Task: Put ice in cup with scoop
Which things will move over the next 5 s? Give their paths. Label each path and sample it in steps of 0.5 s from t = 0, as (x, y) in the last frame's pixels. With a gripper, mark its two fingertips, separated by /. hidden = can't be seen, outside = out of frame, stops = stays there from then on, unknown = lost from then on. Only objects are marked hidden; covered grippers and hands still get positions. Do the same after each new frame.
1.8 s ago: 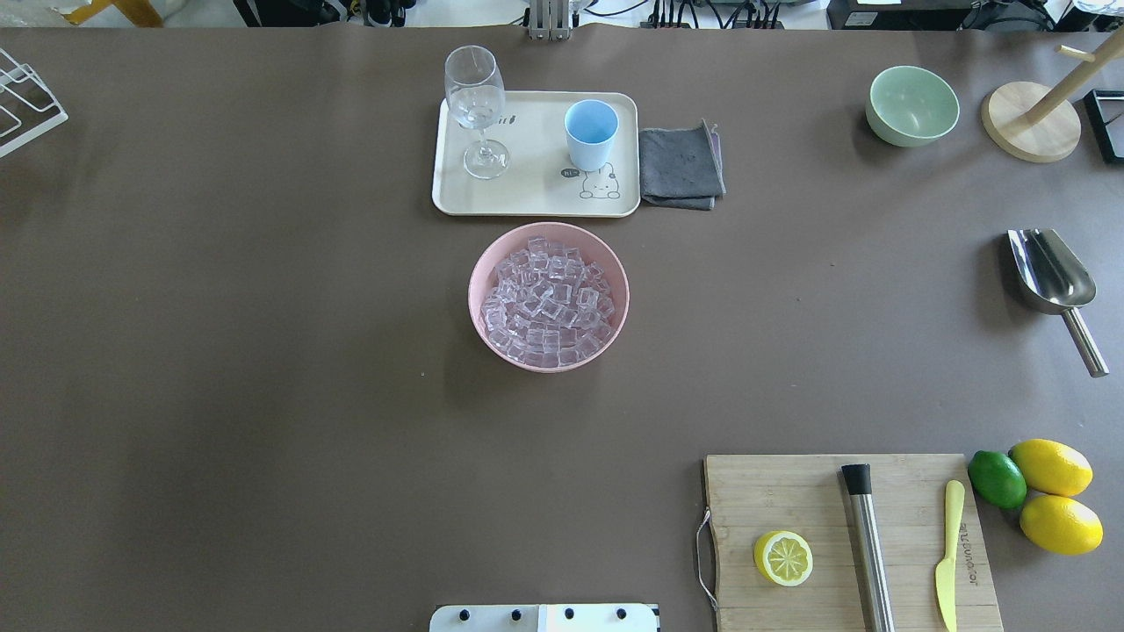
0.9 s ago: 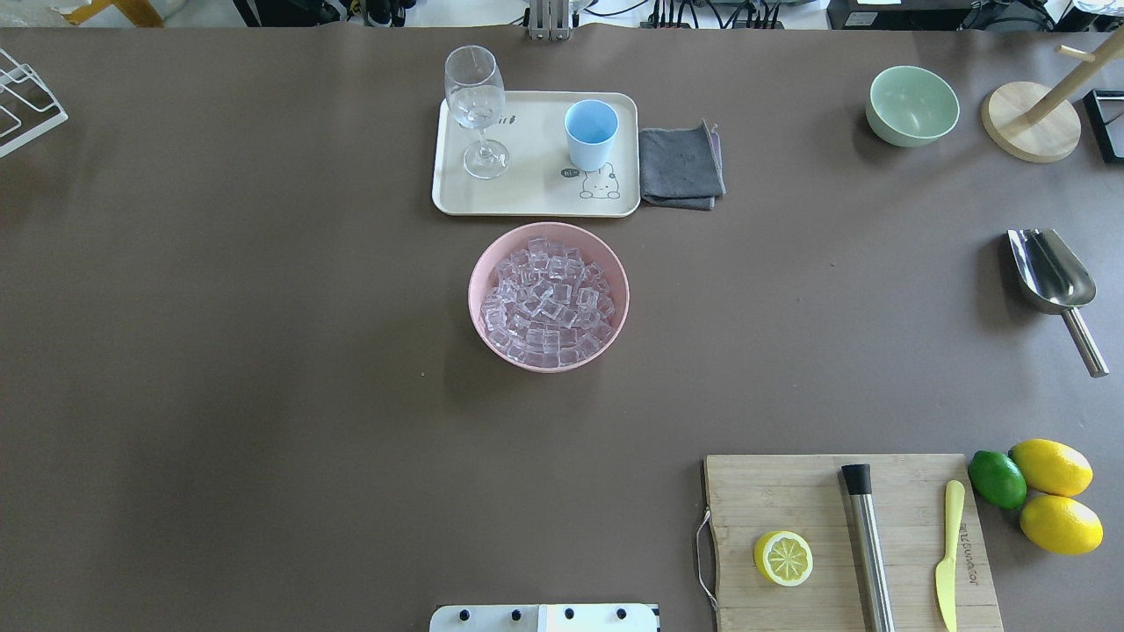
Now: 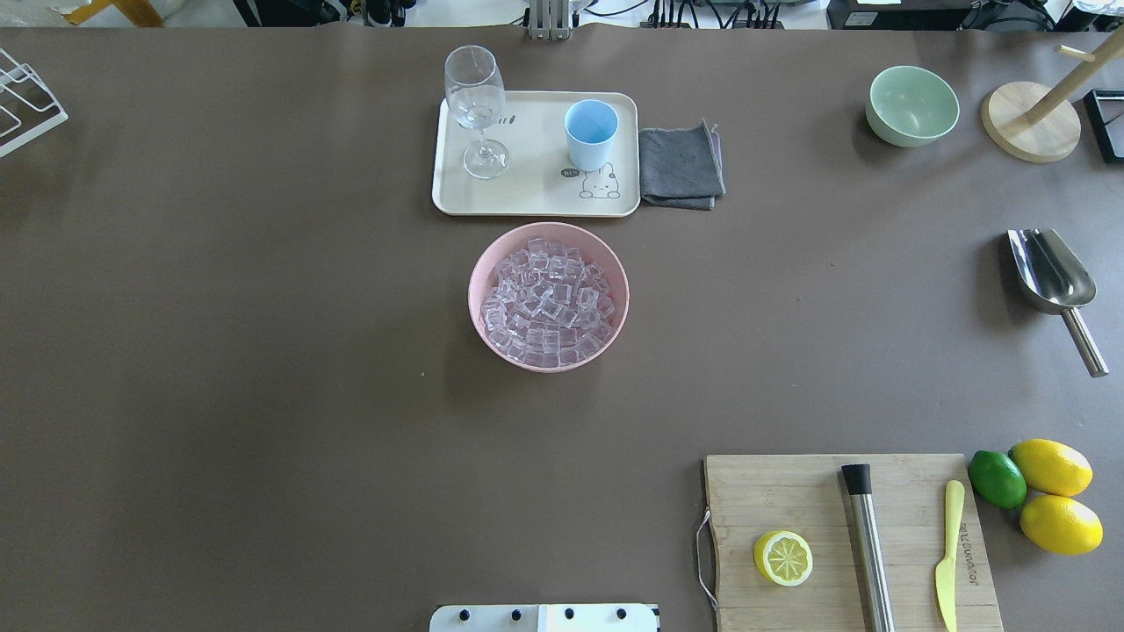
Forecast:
metal scoop: (1056, 286) (1056, 286) (1056, 286) (1056, 286) (1056, 286) (1056, 286) (1056, 286) (1056, 286) (1057, 288) (1035, 282) (988, 235)
robot's left gripper: outside outside/(9, 250) (162, 245)/(171, 299) (259, 304)/(256, 364) (332, 305)/(327, 367) (392, 316)/(385, 380) (424, 305)/(416, 369) (443, 288)/(432, 350) (452, 272)/(442, 333) (452, 275)/(442, 335) (463, 283)/(454, 343)
robot's right gripper: outside outside outside (1099, 305)/outside (1073, 324)/outside (1057, 340)/(1120, 343) (1049, 345)/(1103, 346) (1064, 353)/(1086, 353) (1070, 357)/(1085, 356) (1065, 353)/(1079, 350) (1048, 299)/(1060, 292)

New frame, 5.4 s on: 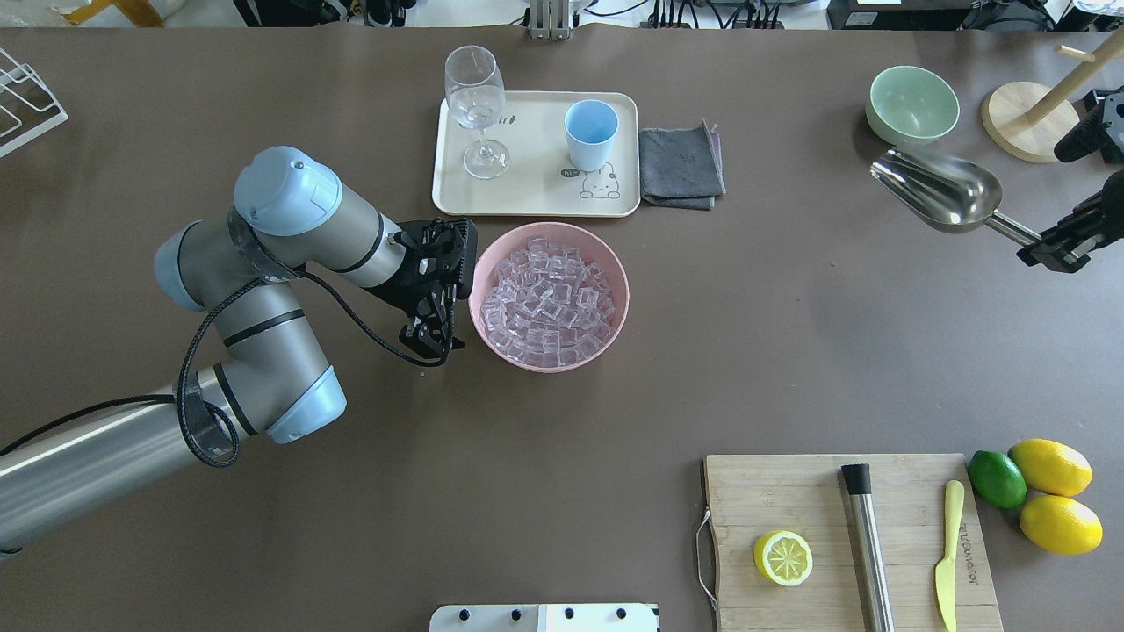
metal scoop: (950, 198) (864, 225) (782, 250) (723, 264) (685, 258) (663, 254) (646, 259) (632, 268) (617, 276) hidden hidden
clear ice cube: (499, 298) (499, 298) (499, 298) (499, 298) (499, 298) (499, 298) hidden hidden hidden hidden (476, 295)
robot's left gripper: (464, 285)/(456, 345) (468, 288)/(459, 348) (468, 289)/(459, 349) (466, 289)/(457, 349) (462, 291)/(453, 351) (462, 291)/(453, 351) (460, 291)/(451, 351) (459, 291)/(450, 351) (459, 290)/(450, 350) (457, 291)/(448, 351) (445, 295)/(436, 355)
robot's right gripper: (1024, 260)/(1035, 249) (950, 248)/(956, 232) (876, 277)/(880, 259) (809, 282)/(812, 263) (770, 264)/(772, 245) (728, 254)/(728, 236) (726, 246)/(727, 228) (707, 261)/(707, 243) (683, 271)/(683, 254) (654, 286)/(655, 269) (665, 297)/(665, 280)

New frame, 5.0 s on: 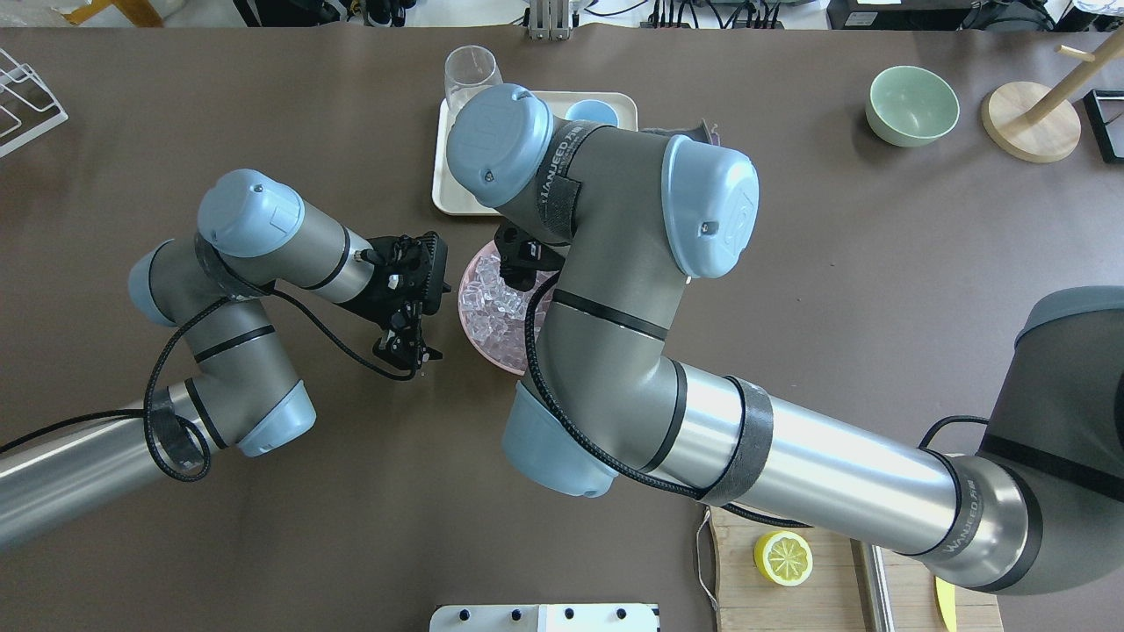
metal scoop: hidden (594, 311) (592, 313) (591, 315) (595, 307) (599, 297) (600, 297) (609, 283) (629, 238) (656, 164) (664, 129)
clear ice cube: (476, 295) (454, 292) (437, 317) (428, 341) stops
clear ice cube: (490, 288) (479, 288) (474, 288) (471, 288) (473, 284) (460, 283) (416, 291) (405, 290) (401, 290) stops
small cluster of clear ice cubes: hidden (543, 312) (541, 313) (538, 314) (541, 306) (546, 296) (545, 294) (553, 277) (575, 224) (608, 143) (619, 111)
robot's left gripper: (445, 295)/(436, 355) (438, 298)/(428, 358) (427, 300)/(416, 360) (425, 298)/(414, 358) (424, 298)/(414, 357) (422, 298)/(413, 358) (415, 302)/(404, 362) (414, 302)/(404, 362) (410, 303)/(399, 363) stops
robot's right gripper: (665, 297)/(665, 280) (662, 305)/(662, 288) (672, 319)/(672, 302) (664, 329)/(665, 313) (670, 327)/(671, 312) (676, 316)/(678, 301) (677, 324)/(679, 309) (689, 315)/(691, 300) (710, 277)/(713, 262) (725, 220)/(733, 207) (722, 179)/(731, 168)

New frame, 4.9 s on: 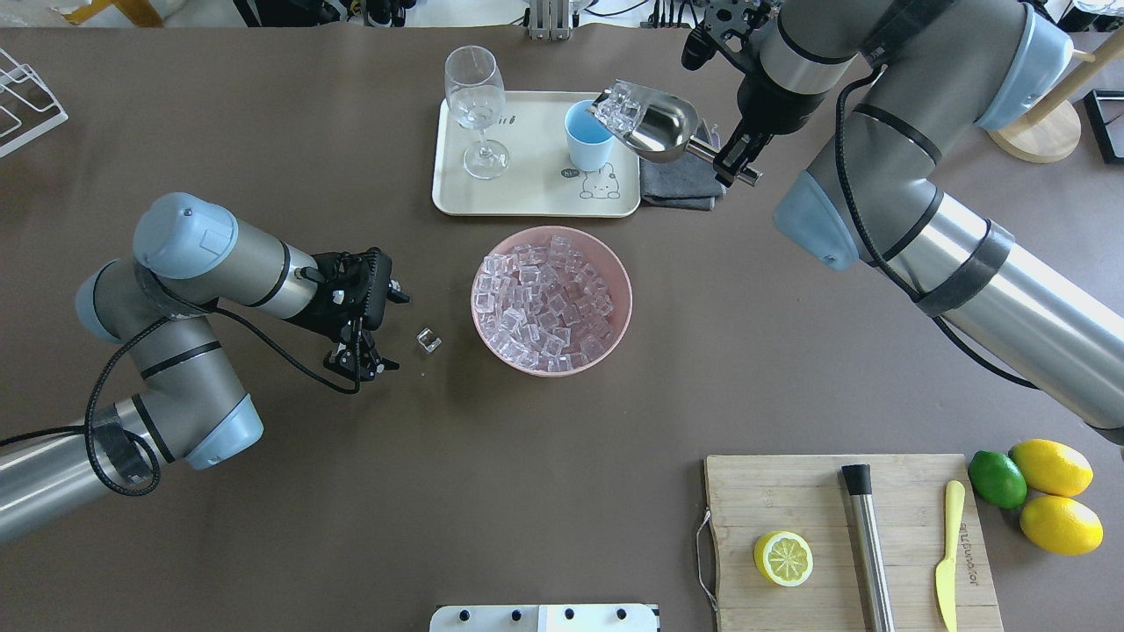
metal scoop: (666, 130) (661, 128) (662, 133) (653, 124) (648, 120) (653, 126) (712, 133) (810, 151) (990, 216) (1079, 264) (1090, 273)
small cluster of clear ice cubes: (618, 109) (620, 115) (623, 125) (616, 116) (603, 110) (592, 119) hidden hidden hidden hidden hidden
robot's left gripper: (405, 305)/(394, 365) (404, 304)/(393, 364) (400, 306)/(389, 366) (388, 313)/(377, 373) (387, 315)/(375, 375) (385, 319)/(372, 378) (383, 321)/(369, 381) (381, 321)/(368, 380) (349, 301)/(333, 359) (281, 283)/(268, 344) (116, 246)/(118, 304)
robot's right gripper: (722, 182)/(731, 171) (720, 176)/(729, 166) (726, 176)/(735, 166) (716, 160)/(726, 150) (706, 146)/(716, 136) (716, 147)/(726, 137) (728, 153)/(738, 141) (876, 204)/(888, 194) (1047, 293)/(1063, 289) (1099, 336)/(1116, 336) (1103, 344)/(1118, 345)

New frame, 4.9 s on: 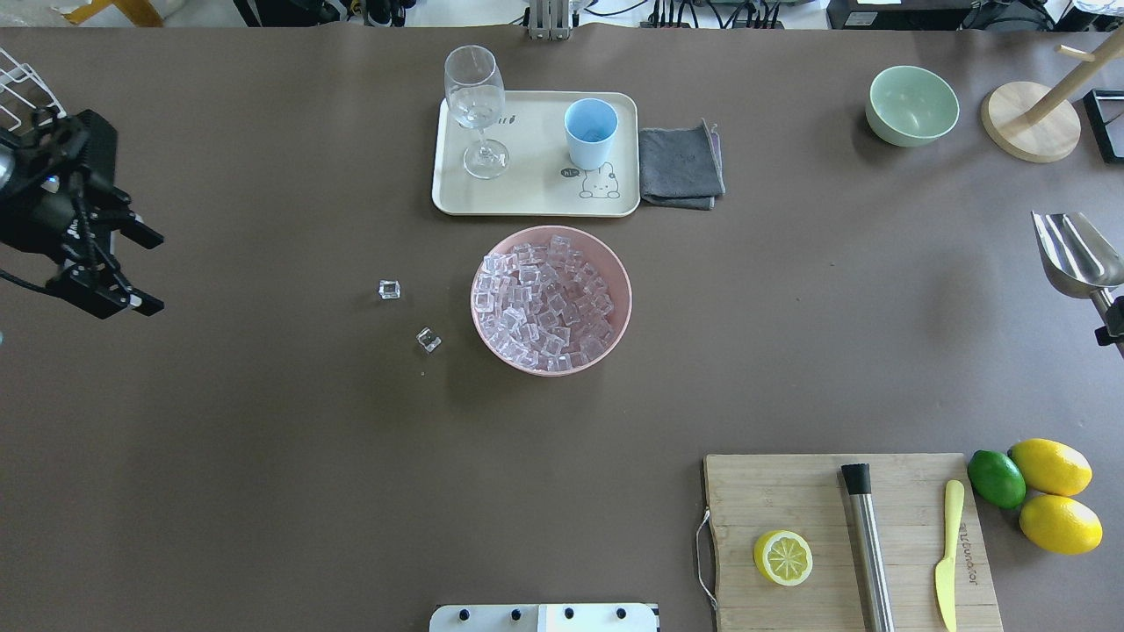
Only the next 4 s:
metal scoop: (1089, 270) (1092, 280) (1086, 282) (1077, 287) (1068, 292) stops
robot's left gripper: (164, 248)/(162, 307) (12, 256)/(24, 305) outside outside outside outside stops
robot's right gripper: (1100, 341)/(1116, 341) (1106, 349)/(1122, 350) (1100, 350)/(1115, 350) (1090, 353)/outside outside outside outside outside outside

